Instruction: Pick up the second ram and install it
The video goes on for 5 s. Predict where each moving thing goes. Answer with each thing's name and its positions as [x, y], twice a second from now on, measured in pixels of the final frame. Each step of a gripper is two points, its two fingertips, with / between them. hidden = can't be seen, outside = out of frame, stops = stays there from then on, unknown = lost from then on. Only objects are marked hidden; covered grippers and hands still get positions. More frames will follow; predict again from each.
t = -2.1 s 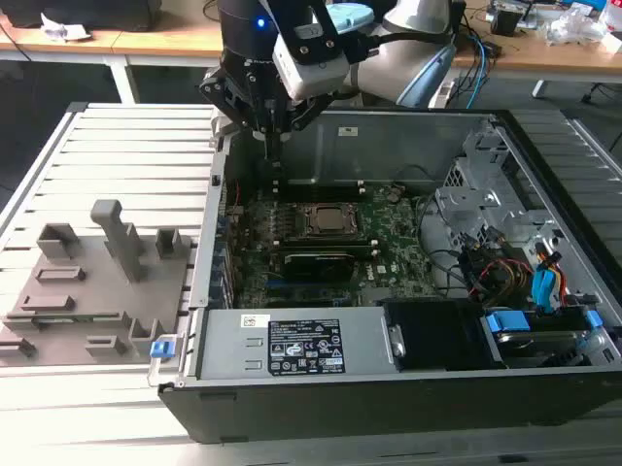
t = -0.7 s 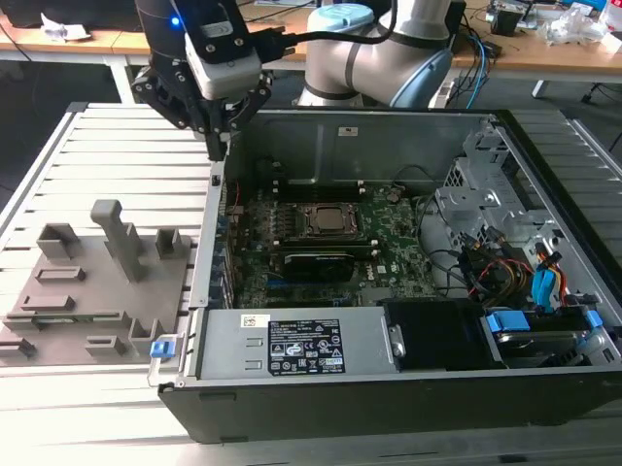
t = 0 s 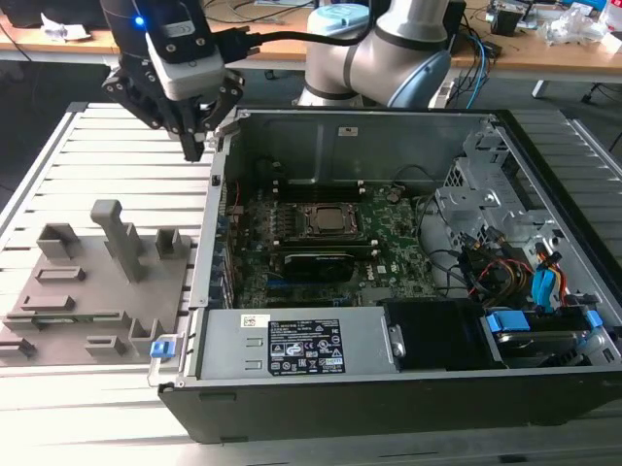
black robot gripper: [189, 160]/[196, 160] [175, 161]/[183, 160] [163, 161]/[171, 160] [151, 161]/[159, 161] [138, 161]/[145, 161] [124, 162]/[131, 162] [110, 162]/[118, 162] [96, 163]/[104, 162] [81, 164]/[89, 163] [65, 167]/[73, 166] [49, 169]/[57, 168]

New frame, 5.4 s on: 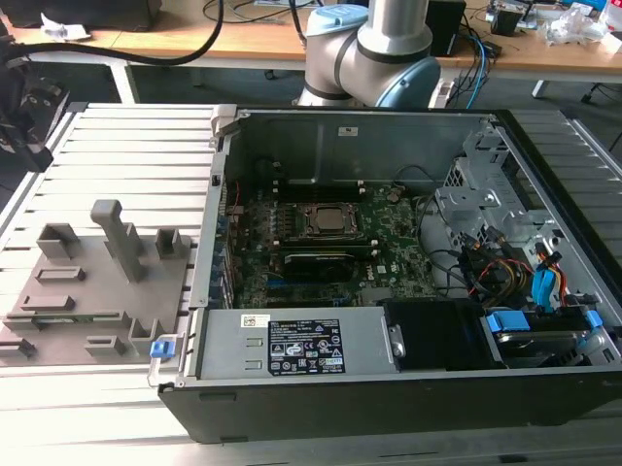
black robot gripper: [36, 171]/[44, 170] [24, 172]/[31, 172] [10, 176]/[17, 175] [0, 179]/[4, 178] [0, 190]/[2, 189] [0, 200]/[4, 199] [0, 206]/[7, 204] stops

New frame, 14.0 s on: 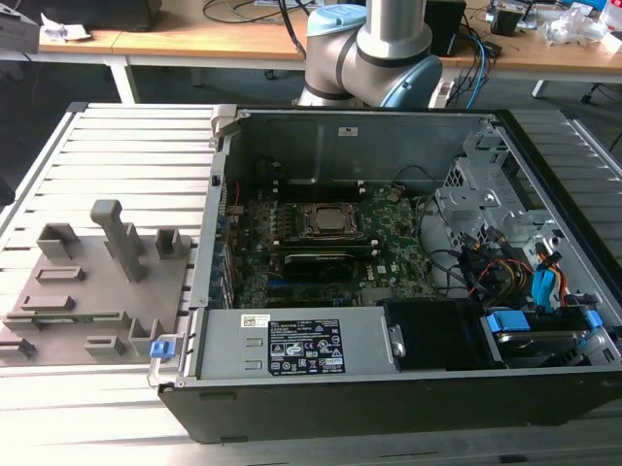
black robot gripper: [9, 203]/[11, 197] [9, 204]/[11, 198] [9, 205]/[12, 198] [9, 205]/[12, 199] [9, 206]/[13, 199] [8, 208]/[14, 199] [6, 212]/[16, 197] [5, 216]/[18, 197] [8, 220]/[21, 202] [12, 225]/[24, 207] [14, 228]/[27, 210]

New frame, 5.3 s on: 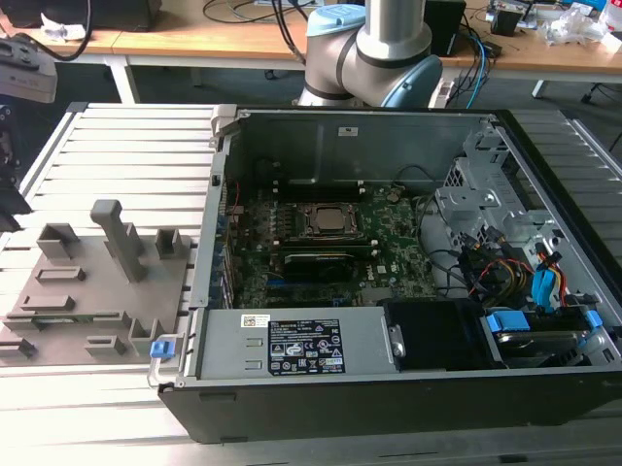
black robot gripper: [16, 230]/[28, 212] [17, 233]/[30, 215] [19, 236]/[32, 217] [21, 238]/[33, 220] [22, 240]/[35, 222] [24, 243]/[36, 224] [25, 246]/[38, 227] [27, 248]/[40, 229] [29, 249]/[41, 232] [31, 252]/[43, 234] [34, 255]/[46, 237]

